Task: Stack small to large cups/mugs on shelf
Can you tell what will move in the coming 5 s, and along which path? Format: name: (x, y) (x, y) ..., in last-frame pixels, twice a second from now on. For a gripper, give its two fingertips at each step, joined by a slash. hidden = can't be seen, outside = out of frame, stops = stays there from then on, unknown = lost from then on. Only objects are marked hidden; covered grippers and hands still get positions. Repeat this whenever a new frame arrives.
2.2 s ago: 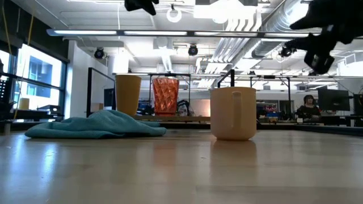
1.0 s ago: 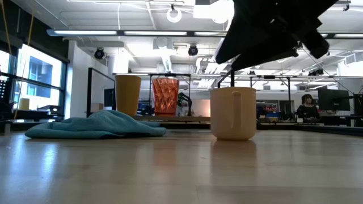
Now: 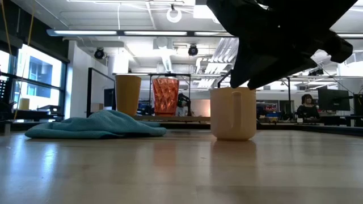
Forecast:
peach mug with handle: (233, 114) (233, 114) (233, 114) (233, 114) (221, 114) (212, 109) (204, 99) (204, 87) (199, 83) (200, 86) (201, 90)
robot's right gripper: (235, 86)/(248, 87) (232, 93)/(246, 94) (226, 95)/(239, 95) (228, 101)/(241, 100) (231, 101)/(232, 101) (227, 97)/(227, 97) (215, 89)/(215, 89) (212, 76)/(212, 76) (203, 73)/(203, 73) (204, 78)/(205, 78) (205, 85)/(206, 85)

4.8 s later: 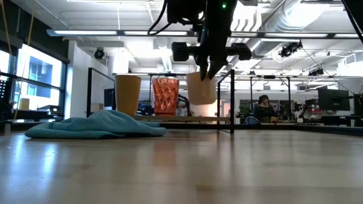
peach mug with handle: (201, 88) (201, 94) (200, 99) stops
robot's right gripper: (205, 80)/(205, 80) (205, 91)/(206, 91) (202, 93)/(202, 93) (203, 93)/(203, 93) (202, 94)/(202, 94) (201, 97)/(201, 97) (200, 98)/(203, 98) stops

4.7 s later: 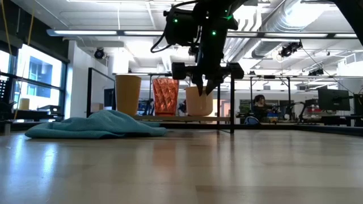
robot's right gripper: (201, 96)/(203, 96) (198, 95)/(205, 96) (197, 95)/(204, 95) (198, 90)/(206, 91) (203, 89)/(212, 90) (208, 78)/(218, 80) outside/(234, 1) outside outside outside outside

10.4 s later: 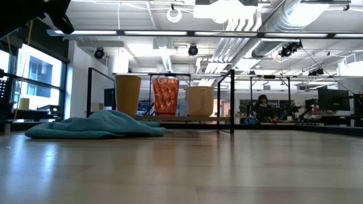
robot's left gripper: outside (85, 9)/outside (88, 32)/(77, 22) (90, 49)/(82, 40) stops

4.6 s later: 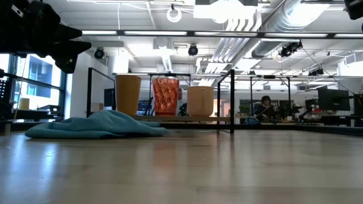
robot's right gripper: outside outside outside/(351, 11) (343, 12)/(328, 22) (331, 14)/(317, 23) (318, 21)/(307, 30) (293, 43)/(287, 49) stops

